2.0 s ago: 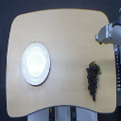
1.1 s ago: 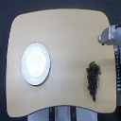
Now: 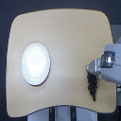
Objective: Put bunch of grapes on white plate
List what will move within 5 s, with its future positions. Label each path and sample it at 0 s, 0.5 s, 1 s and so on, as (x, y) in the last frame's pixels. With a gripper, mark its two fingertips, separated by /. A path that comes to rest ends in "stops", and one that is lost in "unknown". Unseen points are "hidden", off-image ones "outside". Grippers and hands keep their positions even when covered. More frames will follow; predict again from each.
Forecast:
bunch of dark grapes: (93, 79) (93, 79) (93, 79) (93, 79) (93, 79) (93, 79) (92, 79) (92, 78) (92, 75) (90, 66) (84, 56)
grey robot gripper: (91, 74)/(106, 75) (88, 73)/(104, 74) (86, 72)/(101, 73) (86, 71)/(101, 73) (87, 71)/(100, 72) (88, 72)/(98, 73) (89, 72)/(95, 72) (90, 71)/(94, 71) (90, 68)/(94, 68) (88, 60)/(91, 60) (82, 51)/(85, 52)

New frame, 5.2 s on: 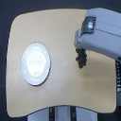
bunch of dark grapes: (81, 52) (64, 51) (49, 58) (40, 66) (38, 68) (37, 68) (38, 66) (38, 66) stops
grey robot gripper: (79, 48)/(82, 49) (62, 47)/(65, 47) (46, 54)/(49, 54) (37, 61)/(40, 61) (34, 62)/(37, 62) (33, 60)/(36, 61) (34, 58)/(38, 58) (32, 57)/(39, 57) (30, 55)/(43, 56) (30, 47)/(46, 48) (41, 39)/(58, 40)

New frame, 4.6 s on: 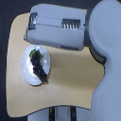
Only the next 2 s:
grey robot gripper: (31, 44)/(47, 46) (44, 38)/(61, 39) (62, 31)/(80, 33) (87, 29)/(105, 31) (100, 31)/(118, 33)

